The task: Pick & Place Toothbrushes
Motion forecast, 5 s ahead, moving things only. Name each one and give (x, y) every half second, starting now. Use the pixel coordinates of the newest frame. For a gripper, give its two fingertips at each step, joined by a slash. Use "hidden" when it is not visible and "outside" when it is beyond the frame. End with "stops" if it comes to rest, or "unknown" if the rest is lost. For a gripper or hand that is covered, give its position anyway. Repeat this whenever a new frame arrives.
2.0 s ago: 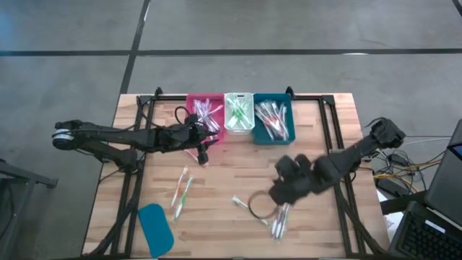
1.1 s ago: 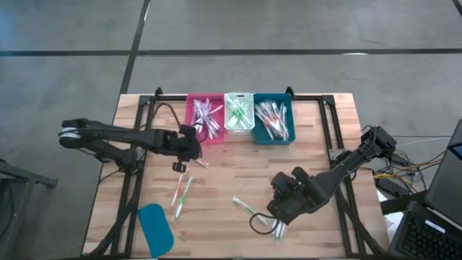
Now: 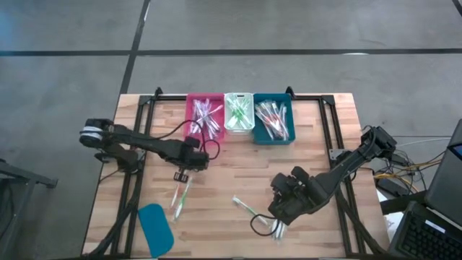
wrapped orange toothbrush: (194, 155) (197, 161) (215, 164) (230, 172) (234, 171) (239, 170) (243, 167) (261, 130) (269, 118) stops
robot's left gripper: (192, 161)/(191, 162) (199, 166)/(199, 167) (219, 176)/(218, 176) (233, 181)/(232, 181) (239, 184)/(239, 183) (242, 181)/(242, 181) (246, 182)/(243, 180) (238, 174)/(238, 179) (227, 156)/(226, 163) (216, 149)/(216, 156) (213, 153)/(212, 159)
robot's right gripper: (275, 193)/(280, 186) (275, 179)/(280, 173) (272, 170)/(276, 165) (254, 172)/(258, 165) (238, 175)/(240, 167) (235, 172)/(237, 163) (237, 163)/(237, 163) (258, 129)/(259, 128) (266, 114)/(267, 114) (268, 119)/(269, 118) (267, 114)/(273, 110)

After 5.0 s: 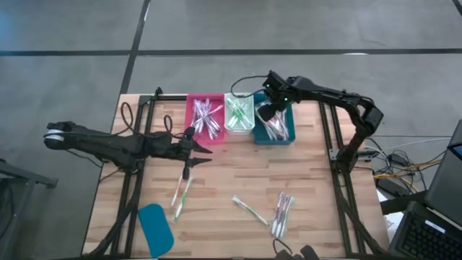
wrapped green toothbrush: (251, 211) (251, 211) (251, 211) (251, 211) (251, 211) (250, 209) (248, 198) (243, 159) (242, 139) (241, 120) (239, 109)
robot's left gripper: (213, 153)/(212, 159) (197, 162)/(197, 167) (196, 168)/(197, 172) stops
robot's right gripper: (267, 114)/(273, 110) (272, 106)/(278, 100) (269, 146)/(271, 139) (266, 191)/(268, 184) (257, 216)/(259, 205) (254, 217)/(257, 208) (251, 202)/(251, 201) (249, 164)/(249, 164) (248, 126)/(248, 126) (244, 112)/(245, 111) (244, 114)/(244, 114)

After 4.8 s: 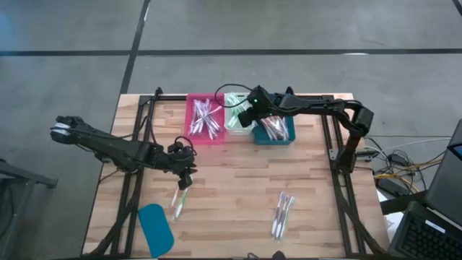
wrapped purple toothbrush: (277, 214) (277, 214) (277, 214) (277, 214) (277, 214) (277, 214) (277, 214) (277, 214) (277, 213) (271, 208) (263, 201)
wrapped purple toothbrush: (282, 217) (282, 217) (282, 217) (282, 217) (282, 217) (282, 217) (282, 217) (282, 217) (279, 215) (273, 209) (266, 203)
robot's left gripper: (196, 166)/(197, 171) (196, 167)/(197, 171) (195, 167)/(196, 171) (195, 167)/(196, 171) (195, 167)/(196, 171) (195, 167)/(196, 171) (195, 167)/(196, 171) (195, 167)/(196, 171) (195, 167)/(196, 171) (195, 167)/(196, 171) (204, 172)/(205, 176)
robot's right gripper: (246, 113)/(246, 113) (241, 114)/(242, 114) (240, 114)/(246, 111) (252, 142)/(257, 134) (276, 191)/(274, 182) (276, 205)/(273, 202) (276, 216)/(272, 210) (279, 218)/(273, 211) (276, 215)/(273, 212) (271, 216)/(271, 216) (262, 203)/(262, 203)

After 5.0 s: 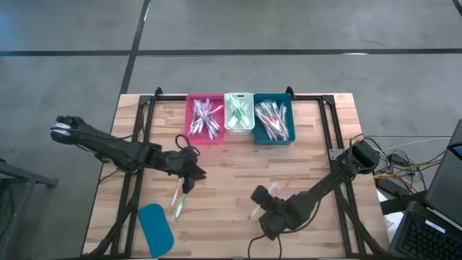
wrapped purple toothbrush: (263, 201) (258, 200) (247, 191) (237, 184) (234, 184) (229, 177) (225, 161) (222, 145) (213, 126) (206, 115) (206, 117)
robot's left gripper: (204, 172)/(205, 176) (214, 182)/(214, 186) (220, 188)/(221, 192) (226, 191)/(226, 194) (226, 190)/(226, 193) (228, 188)/(229, 193) (228, 190)/(228, 191) (230, 175)/(230, 176) (215, 135)/(216, 136) (201, 123)/(202, 124) (203, 125)/(206, 127)
robot's right gripper: (262, 203)/(262, 203) (258, 202)/(258, 202) (248, 191)/(248, 191) (235, 185)/(235, 185) (233, 185)/(233, 185) (227, 179)/(227, 179) (227, 178)/(227, 178) (235, 185)/(234, 182) (254, 165)/(255, 159) (262, 153)/(264, 148) (267, 157)/(268, 153)

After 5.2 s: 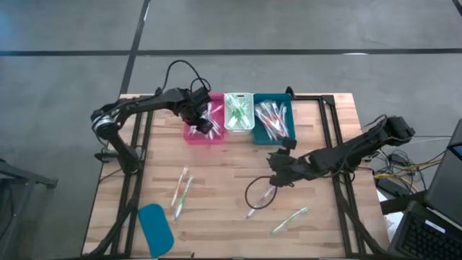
wrapped orange toothbrush: (179, 187) (179, 187) (179, 187) (179, 187) (179, 187) (176, 186) (173, 183) (180, 176) (195, 169) (207, 162) (211, 157)
robot's left gripper: (197, 125)/(203, 128) (186, 136)/(193, 141) (176, 165)/(182, 171) (175, 171)/(182, 176) (176, 176)/(183, 180) (176, 175)/(178, 177) (178, 174)/(178, 174) (188, 165)/(188, 165) (202, 163)/(202, 163) (219, 157)/(219, 157) (226, 152)/(226, 153)
robot's right gripper: (267, 158)/(268, 154) (265, 158)/(266, 156) (264, 159)/(265, 155) (263, 159)/(264, 155) (263, 158)/(264, 156) (263, 159)/(264, 155) (263, 159)/(264, 155) (263, 158)/(263, 156) (262, 160)/(263, 157) (259, 168)/(260, 163) (250, 173)/(251, 165)

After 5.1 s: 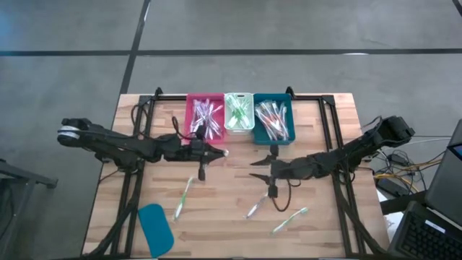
wrapped orange toothbrush: (212, 157) (225, 160) (239, 154) (253, 143) (265, 133) (266, 126) (267, 119) stops
robot's left gripper: (227, 152)/(227, 153) (241, 158)/(241, 158) (251, 158)/(251, 158) (250, 156)/(250, 160) (236, 142)/(237, 155) (232, 147)/(233, 158) stops
robot's right gripper: (249, 173)/(250, 165) (247, 171)/(248, 161) (246, 165)/(247, 157) (247, 157)/(247, 157) (265, 133)/(265, 132) (275, 118)/(275, 118) (273, 121)/(274, 121) (270, 120)/(273, 118) (270, 112)/(277, 108) (270, 119)/(275, 114) (264, 149)/(266, 143)

